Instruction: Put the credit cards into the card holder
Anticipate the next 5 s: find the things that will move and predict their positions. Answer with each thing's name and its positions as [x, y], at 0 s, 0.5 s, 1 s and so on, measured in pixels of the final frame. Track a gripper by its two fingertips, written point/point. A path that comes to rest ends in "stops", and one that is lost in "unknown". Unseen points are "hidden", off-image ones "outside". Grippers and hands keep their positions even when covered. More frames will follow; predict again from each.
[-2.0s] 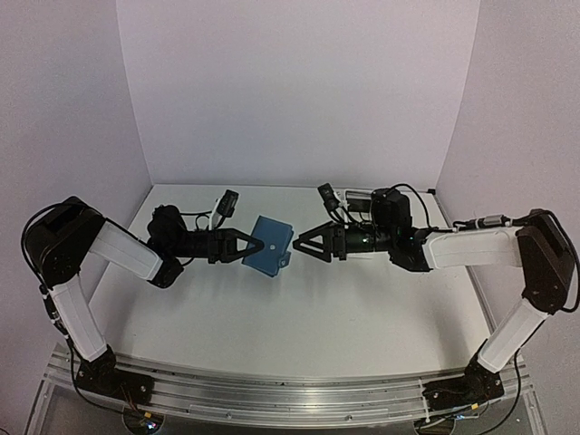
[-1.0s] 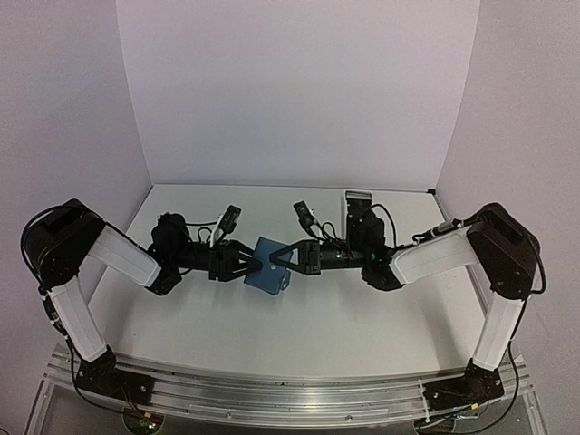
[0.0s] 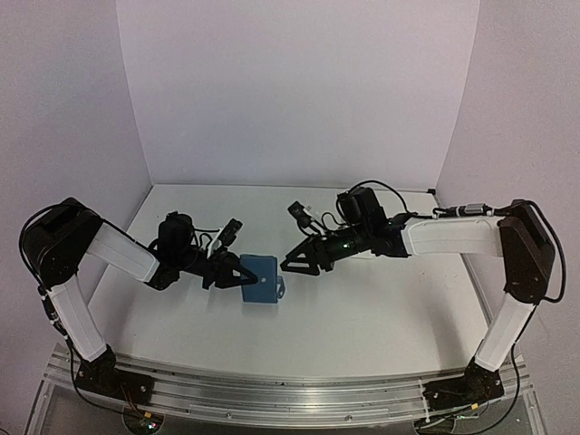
blue card holder: [259, 278] [258, 304] [261, 303] [261, 302] [259, 299] [253, 297] stops
robot's left gripper: [258, 277]/[257, 278] [256, 303]/[256, 302] [256, 304]/[259, 303] [257, 303]/[260, 302] [256, 302]/[259, 300] [255, 297]/[261, 293] [248, 296]/[257, 287] [253, 297]/[260, 294] [255, 298]/[259, 297] [256, 299]/[258, 298] [257, 302]/[258, 303]
robot's right gripper: [282, 266]/[287, 259] [294, 289]/[301, 289] [281, 303]/[287, 304] [274, 300]/[277, 301] [271, 298]/[273, 299] [267, 302]/[268, 303] [269, 302]/[270, 303] [266, 300]/[266, 300] [266, 300]/[266, 300] [266, 293]/[276, 297] [265, 275]/[277, 281]

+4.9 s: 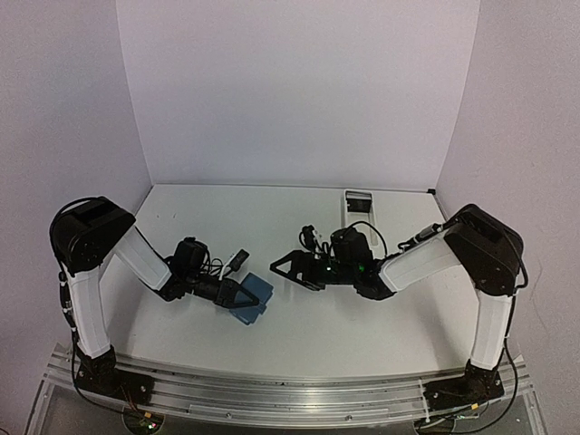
robot's left gripper: [256, 301]/[257, 301] [258, 298]/[258, 299] [256, 295]/[253, 299] [252, 293]/[251, 302] [244, 263]/[245, 270] [257, 302]/[258, 306] [257, 310]/[258, 310] [259, 309]/[259, 309] [259, 305]/[259, 305] [262, 294]/[262, 294] [257, 290]/[258, 290]
robot's right gripper: [271, 268]/[287, 275] [257, 286]/[263, 289] [258, 289]/[259, 290] [258, 289]/[259, 290] [264, 295]/[265, 295] [263, 297]/[264, 298] [262, 297]/[263, 297] [263, 300]/[264, 301] [263, 300]/[267, 301] [267, 289]/[283, 289] [269, 280]/[286, 279]

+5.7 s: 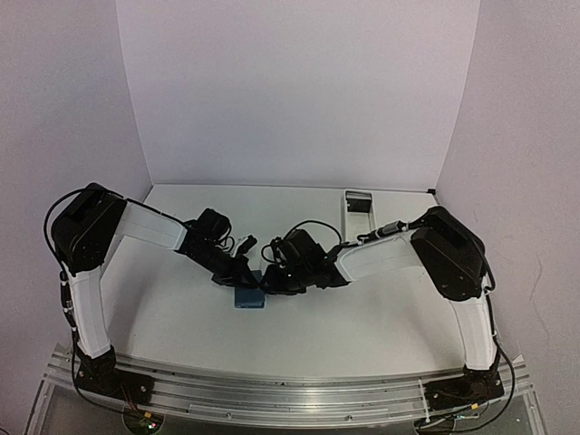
blue card holder: [249, 289] [243, 286] [234, 282] [234, 282] [235, 282] [238, 283] [240, 283] [241, 283] [254, 291] [263, 294] [266, 295]
robot's left gripper: [255, 287]/[255, 287] [246, 282]/[256, 281] [235, 276]/[255, 274] [207, 259]/[227, 251] [215, 282]/[231, 272] [225, 281]/[233, 275] [228, 282]/[233, 278] [229, 282]/[233, 278] [229, 282]/[237, 276] [227, 283]/[236, 276] [221, 282]/[233, 275]
robot's right gripper: [261, 286]/[270, 286] [258, 282]/[268, 283] [252, 282]/[263, 283] [249, 276]/[261, 280] [246, 276]/[254, 280] [244, 276]/[250, 280] [243, 276]/[249, 280] [246, 278]/[249, 280] [261, 284]/[264, 285] [270, 286]/[276, 291] [281, 280]/[298, 288]

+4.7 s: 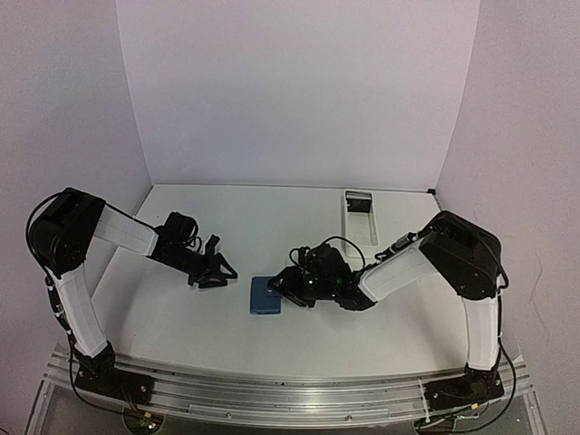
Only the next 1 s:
robot's left gripper: [226, 283]/[236, 276] [211, 271]/[228, 265] [139, 233]/[169, 232]
robot's right gripper: [270, 283]/[280, 291] [284, 264]/[314, 272] [417, 210]/[450, 217]

